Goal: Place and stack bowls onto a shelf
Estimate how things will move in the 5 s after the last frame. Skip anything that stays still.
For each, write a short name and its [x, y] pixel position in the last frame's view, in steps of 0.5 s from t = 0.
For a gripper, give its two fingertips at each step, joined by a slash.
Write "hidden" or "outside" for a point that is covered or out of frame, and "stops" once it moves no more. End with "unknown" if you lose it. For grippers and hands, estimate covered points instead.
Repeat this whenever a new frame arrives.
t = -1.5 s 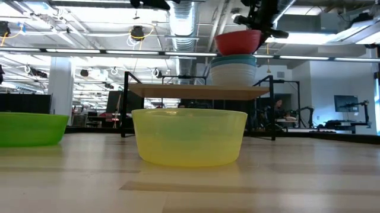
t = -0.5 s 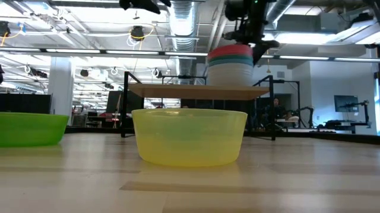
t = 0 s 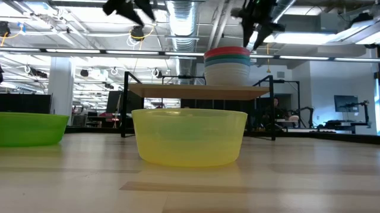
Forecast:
translucent yellow bowl: [189, 137] [189, 137] [189, 137] [189, 137] [189, 137] [189, 137] [192, 135] [205, 127] [218, 118] [214, 83] [209, 40]
robot's left gripper: [145, 26]/[155, 22] [145, 70]/[156, 62] [152, 126]/[164, 123] [151, 127]/[152, 127] [163, 63]/[163, 63] [154, 77]/[154, 77] [152, 81]/[156, 80] [150, 37]/[158, 32] [141, 36]/[151, 27] [177, 58]/[189, 44] [190, 53]/[193, 49]
robot's right gripper: [243, 47]/[253, 50] [243, 12]/[252, 19] [274, 7]/[282, 14] [291, 3]/[298, 13] [290, 4]/[297, 15] [266, 32]/[275, 45] [249, 83]/[259, 93] [229, 102]/[237, 116] [219, 133]/[226, 143] [216, 101]/[216, 102] [217, 63]/[218, 64]

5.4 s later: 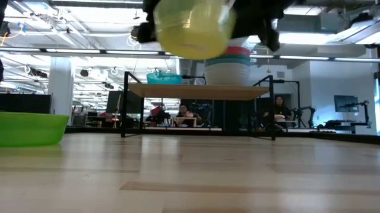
translucent yellow bowl: [195, 26] [171, 42] [165, 53] [164, 63] [162, 73] stops
robot's left gripper: [183, 45]/[183, 45] [166, 44]/[166, 44] [159, 57]/[159, 57] [157, 72]/[157, 72] [150, 69]/[155, 66] [144, 35]/[149, 32] [128, 43]/[136, 38] [105, 42]/[110, 33] [52, 57]/[54, 53] [30, 57]/[28, 56] [27, 55]/[23, 54]
robot's right gripper: [214, 33]/[217, 40] [217, 37]/[223, 44] [218, 41]/[223, 47] [218, 45]/[224, 51] [216, 43]/[222, 51] [211, 36]/[216, 44] [204, 1]/[206, 14] outside [131, 37]/[138, 48] [84, 82]/[98, 94] [63, 117]/[82, 130]

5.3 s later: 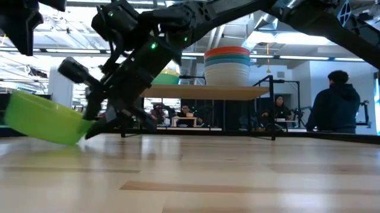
translucent green bowl: [47, 118] [84, 52] [109, 33] [120, 40] [122, 29] [141, 45] [161, 60] [162, 70] [163, 74] stops
robot's left gripper: [29, 55]/[26, 54] [72, 41]/[71, 34] [98, 22]/[100, 12] [107, 35]/[109, 27] [116, 35]/[116, 35] [144, 30]/[144, 30] [152, 59]/[152, 59] [154, 68]/[156, 68] [154, 63]/[159, 61] [152, 72]/[157, 70] [149, 36]/[154, 33]
robot's right gripper: [77, 126]/[85, 130] [116, 53]/[117, 53] [148, 55]/[149, 55] [145, 44]/[146, 44] [144, 21]/[151, 25] outside outside outside outside outside outside

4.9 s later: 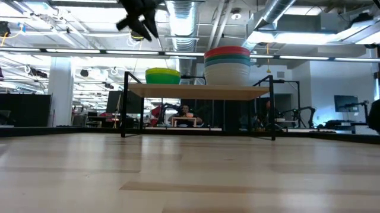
robot's left gripper: [152, 41]/[158, 39] [120, 28]/[123, 22] [85, 10]/outside [66, 32]/[61, 22] [63, 33]/[58, 22] [44, 40]/[38, 29] outside outside outside outside [134, 34]/[134, 34]
robot's right gripper: outside outside [96, 17]/[111, 36] [42, 40]/[63, 62] [21, 52]/[45, 76] outside/[25, 82] [33, 80]/[55, 100] [71, 102]/[90, 115] [155, 58]/[170, 65] [213, 15]/[223, 20] outside/[247, 1]

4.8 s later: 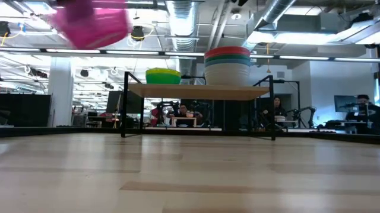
translucent pink bowl: [91, 22] [150, 45] [167, 66] [164, 73] stops
robot's left gripper: [97, 38]/[97, 38] [146, 44]/[146, 44] [156, 67]/[156, 67] [149, 70]/[152, 69] [155, 36]/[160, 31] outside outside [98, 29]/[98, 29] [95, 26]/[95, 26] [101, 32]/[101, 32] [103, 40]/[103, 40]
robot's right gripper: [235, 6]/[241, 10] outside outside outside outside outside outside [282, 15]/[282, 16] [299, 18]/[299, 18] [307, 25]/[306, 25] [307, 31]/[306, 31]

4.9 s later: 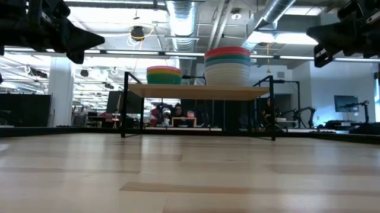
robot's left gripper: [103, 40]/[103, 40] [105, 47]/[105, 47] [102, 65]/[102, 65] [100, 70]/[100, 70] [101, 63]/[101, 63] [98, 72]/[98, 72] stops
robot's right gripper: [306, 31]/[306, 31] [306, 41]/[306, 42] [306, 46]/[305, 47] [306, 47]/[304, 49] stops

